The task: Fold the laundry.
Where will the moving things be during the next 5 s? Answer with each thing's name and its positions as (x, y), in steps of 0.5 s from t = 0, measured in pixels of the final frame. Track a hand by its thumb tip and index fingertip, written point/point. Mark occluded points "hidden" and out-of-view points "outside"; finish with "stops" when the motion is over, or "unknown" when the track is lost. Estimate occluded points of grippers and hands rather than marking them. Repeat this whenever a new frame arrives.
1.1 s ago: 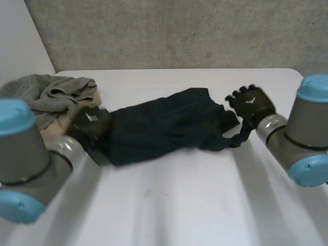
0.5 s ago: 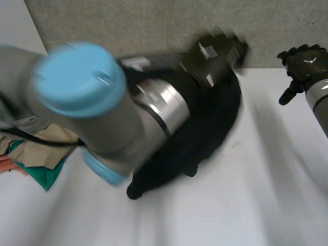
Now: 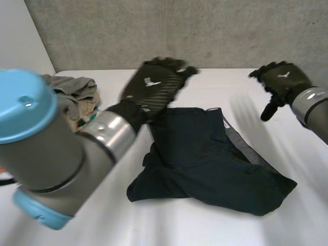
dark navy shorts: (205, 164) (204, 162) (188, 153) (167, 148) (168, 153) (168, 149) (168, 44) (178, 129) (187, 142) stops
left robot hand: (163, 125)/(197, 71) (136, 182)/(149, 152) (138, 147)/(147, 128) (124, 119)/(135, 93) (122, 155)/(137, 114) (140, 139)/(148, 119) outside (154, 172)/(164, 156) (123, 186)/(136, 149) (134, 191)/(146, 164) (149, 181)/(158, 162)
right robot hand: (264, 118)/(250, 76) (255, 173)/(232, 141) (237, 154)/(224, 136) (229, 124)/(209, 98) (256, 121)/(224, 76) (221, 127)/(206, 108) outside (231, 149)/(220, 132) (261, 176)/(236, 137) (251, 182)/(230, 149) (245, 178)/(227, 154)

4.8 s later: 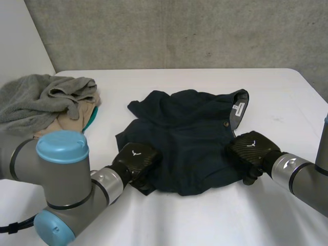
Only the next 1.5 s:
dark navy shorts: (186, 142) (184, 141) (186, 92) (187, 44)
left robot hand: (149, 187)/(159, 164) (149, 173)/(156, 159) outside outside
right robot hand: (247, 181)/(228, 154) (242, 172)/(226, 154) outside outside

